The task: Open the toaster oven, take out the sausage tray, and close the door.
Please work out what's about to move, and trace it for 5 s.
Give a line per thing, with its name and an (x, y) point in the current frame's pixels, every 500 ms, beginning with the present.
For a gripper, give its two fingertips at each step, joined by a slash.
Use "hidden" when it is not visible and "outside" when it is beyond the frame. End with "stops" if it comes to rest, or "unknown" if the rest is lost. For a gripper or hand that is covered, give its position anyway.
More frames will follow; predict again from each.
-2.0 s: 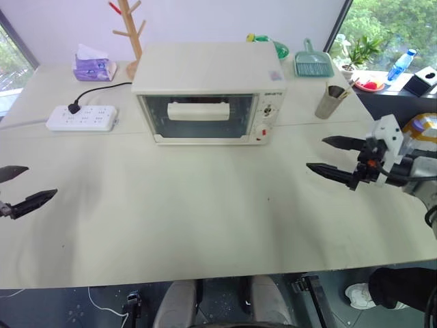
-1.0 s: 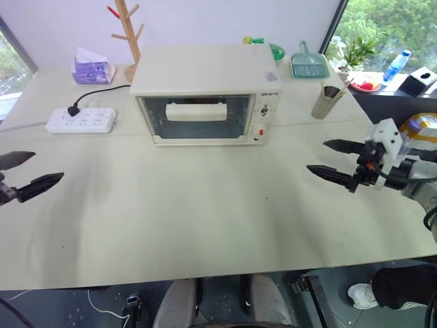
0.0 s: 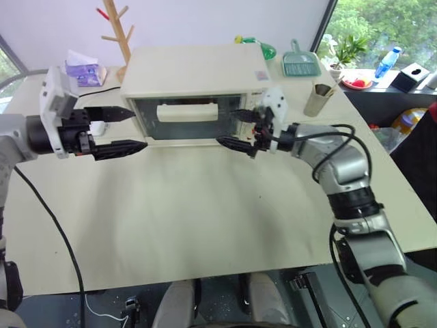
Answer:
glass toaster oven door with white handle: (188, 120) (187, 124) (187, 128) (186, 136) (187, 137) (190, 135) (193, 147) (196, 157) (197, 165) stops
left gripper: (136, 113)/(148, 144) (136, 102)/(151, 131) (137, 91)/(153, 118) (145, 87)/(159, 111) (158, 116)/(160, 121) (163, 118)/(163, 123) (165, 138)/(166, 141) (168, 153)/(168, 155) (169, 160)/(169, 162) (142, 139)/(152, 150) (122, 128)/(139, 146)
right gripper: (229, 113)/(216, 139) (220, 121)/(207, 148) (212, 130)/(198, 158) (206, 141)/(191, 168) (207, 143)/(193, 169) (230, 148)/(217, 174) (274, 146)/(260, 172) (288, 140)/(274, 164) (289, 136)/(273, 159) (285, 137)/(269, 159) (261, 120)/(242, 146)

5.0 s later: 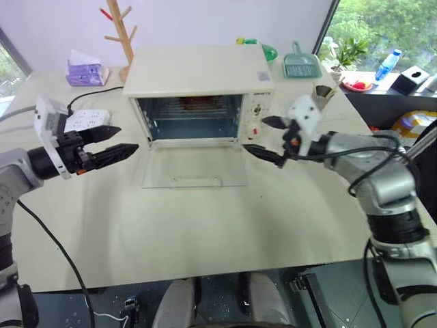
glass toaster oven door with white handle: (195, 165) (193, 166) (189, 167) (186, 168) (185, 167) stops
ridged metal baking tray: (193, 102) (191, 102) (186, 103) (182, 104) (181, 104) (181, 104) (181, 104) (181, 104) (179, 105) (180, 109) (181, 113)
red sausage: (197, 97) (195, 97) (190, 98) (186, 98) (185, 98) (185, 98) (185, 98) (185, 98) (182, 98) (183, 102) (185, 105)
left gripper: (122, 128)/(139, 146) (124, 120)/(143, 137) (134, 121)/(150, 139) (150, 111)/(158, 128) (154, 119)/(165, 136) (153, 123)/(164, 140) stops
right gripper: (261, 120)/(242, 146) (216, 118)/(203, 147) (200, 107)/(198, 130) (199, 104)/(197, 127) (198, 102)/(196, 126) (199, 110)/(198, 122) (199, 115)/(199, 119) (199, 115)/(199, 119) (198, 116)/(198, 120) (199, 121)/(199, 125) (200, 125)/(200, 130)

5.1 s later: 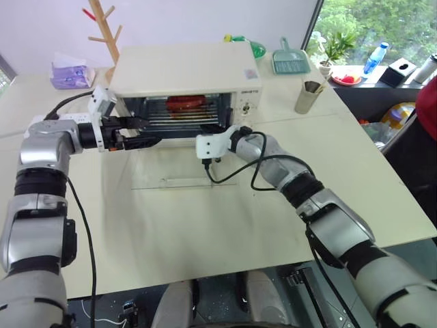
glass toaster oven door with white handle: (183, 167) (184, 166) (183, 167) (183, 167) (183, 167) (186, 166) (189, 165) (188, 165) (190, 165) (194, 165) (194, 165)
ridged metal baking tray: (182, 113) (182, 115) (181, 115) (180, 114) (180, 114) (185, 124) (190, 134) (197, 151) (198, 169) (193, 178) (193, 180)
red sausage: (186, 99) (187, 101) (186, 101) (185, 100) (185, 100) (190, 110) (194, 120) (195, 132) (192, 144) (187, 152) (191, 159)
red sausage: (185, 105) (186, 107) (185, 107) (184, 106) (184, 106) (188, 116) (192, 126) (194, 139) (191, 152) (187, 162) (191, 171)
left gripper: (150, 122)/(163, 139) (151, 121)/(163, 138) (150, 121)/(163, 138) (151, 120)/(163, 137) (151, 118)/(163, 135) (153, 119)/(164, 136) (151, 122)/(160, 138) (140, 140)/(143, 152) (150, 179)/(148, 182) (170, 183)/(165, 190) (171, 195)/(168, 200)
right gripper: (200, 126)/(200, 131) (201, 122)/(200, 134) (197, 112)/(196, 134) (197, 120)/(196, 129) (197, 123)/(197, 127) (202, 134)/(203, 138) (208, 146)/(209, 150) (217, 159)/(220, 164) (221, 172)/(223, 176) (219, 179)/(221, 182) (221, 180)/(224, 187)

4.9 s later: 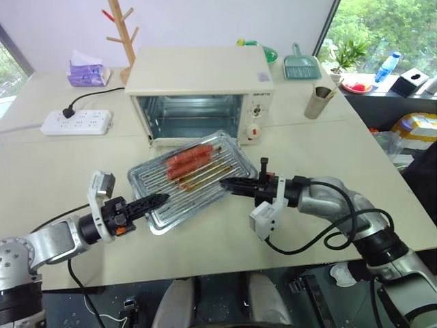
glass toaster oven door with white handle: (194, 165) (194, 165) (194, 165) (195, 165) (195, 165) (193, 155) (192, 120) stops
ridged metal baking tray: (193, 180) (194, 180) (176, 174) (94, 180) (51, 178) (48, 181) (83, 189) (160, 193) (195, 194) (210, 194) (206, 194)
red sausage: (188, 154) (202, 175) (193, 176) (117, 174) (74, 172) (72, 175) (107, 184) (177, 195) (205, 201) (216, 204) (211, 203)
red sausage: (188, 167) (199, 188) (191, 188) (122, 185) (81, 181) (78, 184) (111, 195) (174, 206) (199, 212) (209, 213) (203, 211)
left gripper: (170, 195)/(167, 200) (173, 194)/(170, 200) (162, 191)/(160, 197) (91, 204)/(92, 209) (51, 203)/(53, 208) (46, 205)/(48, 210) (79, 210)/(79, 217) (145, 208)/(143, 214) (173, 202)/(170, 207) (185, 199)/(181, 202) (177, 197)/(173, 200)
right gripper: (220, 181)/(223, 185) (226, 178)/(228, 193) (244, 171)/(244, 193) (268, 156)/(259, 178) (255, 172)/(253, 176) (238, 154)/(236, 159) (236, 156)/(234, 164) (276, 178)/(272, 204) (294, 187)/(287, 213) (303, 186)/(292, 211) (301, 182)/(288, 208)

